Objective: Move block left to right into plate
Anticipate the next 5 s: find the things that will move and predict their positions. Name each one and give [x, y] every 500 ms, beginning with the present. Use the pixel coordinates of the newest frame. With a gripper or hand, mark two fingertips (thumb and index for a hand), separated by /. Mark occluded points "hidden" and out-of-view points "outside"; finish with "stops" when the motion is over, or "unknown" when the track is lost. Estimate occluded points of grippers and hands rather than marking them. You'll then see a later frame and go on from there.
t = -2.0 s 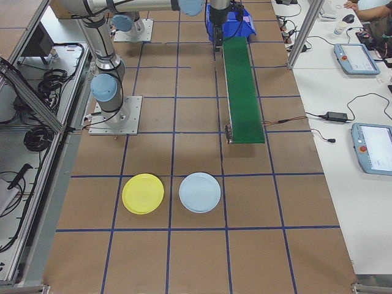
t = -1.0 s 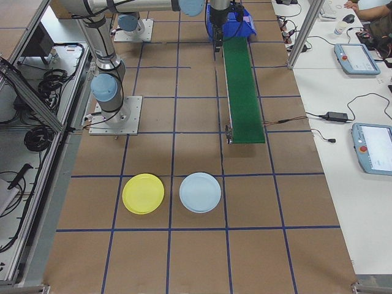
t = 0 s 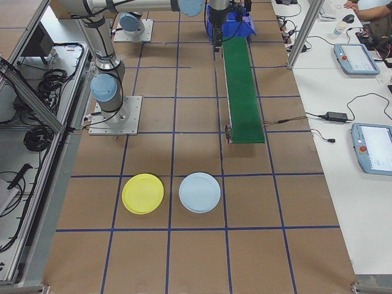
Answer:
robot's left gripper: [248, 8]/[250, 16] [248, 17]/[249, 24] [247, 24]/[248, 29] [246, 21]/[247, 26] [246, 7]/[247, 12] [242, 24]/[242, 30] [238, 38]/[237, 47] [238, 21]/[238, 30] [236, 0]/[236, 8] outside/[228, 5] [230, 9]/[223, 15]
robot's right gripper: [215, 39]/[217, 51] [215, 39]/[217, 51] [215, 40]/[217, 52] [215, 40]/[218, 52] [216, 39]/[218, 52] [216, 40]/[218, 53] [218, 45]/[219, 59] [223, 67]/[225, 82] [236, 88]/[238, 105] [247, 91]/[249, 108] [252, 90]/[252, 108]

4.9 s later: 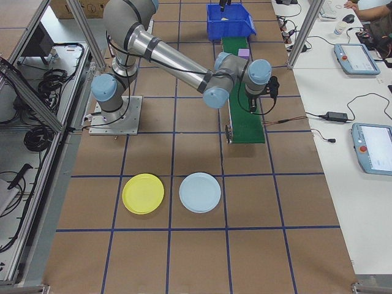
purple block: [244, 55] hidden hidden hidden hidden hidden [246, 83] [246, 87] [247, 91] [248, 96] [249, 101]
yellow block: [225, 23] [226, 23] [226, 23] [229, 20] [233, 15] [234, 29] [235, 41] [235, 42] [236, 47] [237, 51] [237, 55]
human hand: [347, 2]/[344, 6] [347, 2]/[344, 6] [347, 2]/[344, 6] [347, 2]/[344, 6] [347, 2]/[344, 6] [347, 2]/[344, 6] [347, 2]/[344, 6] [347, 3]/[344, 6] [349, 9]/[345, 11] [351, 15]/[346, 15] [351, 18]/[346, 18]
robot's left gripper: [230, 6]/[224, 12] [228, 21]/[224, 25] [229, 23]/[226, 26] [231, 5]/[230, 8] [235, 16]/[234, 21] [237, 31]/[235, 39] [237, 30]/[235, 39] [223, 3]/[220, 12] outside outside outside

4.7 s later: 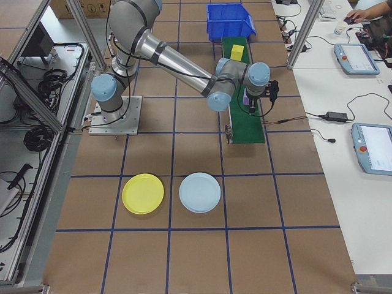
purple block: [249, 99] [250, 104] [251, 110] [249, 120] [235, 150] [213, 172] [195, 190] stops
yellow block: [237, 53] [238, 56] [238, 60] [239, 64] [240, 69] [240, 73] [241, 77] [241, 82] [242, 87] [243, 91] [244, 96]
robot's right gripper: [254, 91]/[252, 108] [253, 93]/[251, 110] [252, 105]/[251, 113] [250, 115]/[250, 119] [232, 150]/[232, 155] [203, 174]/[203, 190] [200, 177]/[199, 196] [223, 148]/[223, 166] [250, 118]/[246, 135] [259, 103]/[252, 119] [261, 93]/[253, 109]

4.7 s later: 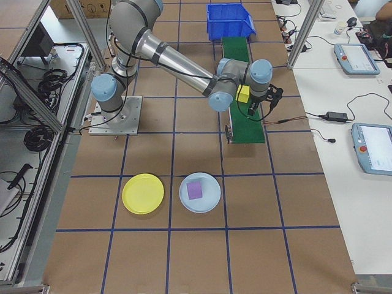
yellow block: [243, 94] [244, 98] [244, 102] [240, 109] [217, 130] [193, 150] [171, 169] [159, 178] [146, 188] [141, 191] [141, 191]
robot's right gripper: [261, 97]/[253, 113] [260, 94]/[252, 109] [256, 95]/[249, 110] [248, 106]/[246, 113] [245, 117]/[245, 121] [218, 138]/[218, 143] [168, 170]/[167, 175] [145, 178]/[141, 189] [149, 176]/[142, 195] [153, 174]/[144, 194] [187, 144]/[182, 161]

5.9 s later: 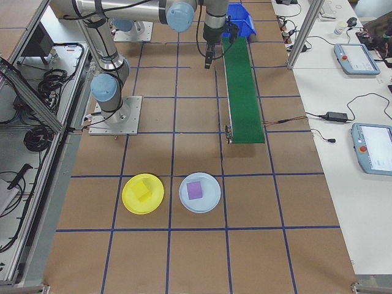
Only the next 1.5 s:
robot's right gripper: [210, 56]/[208, 69] [211, 38]/[210, 50] [215, 36]/[215, 48] [216, 35]/[215, 48]

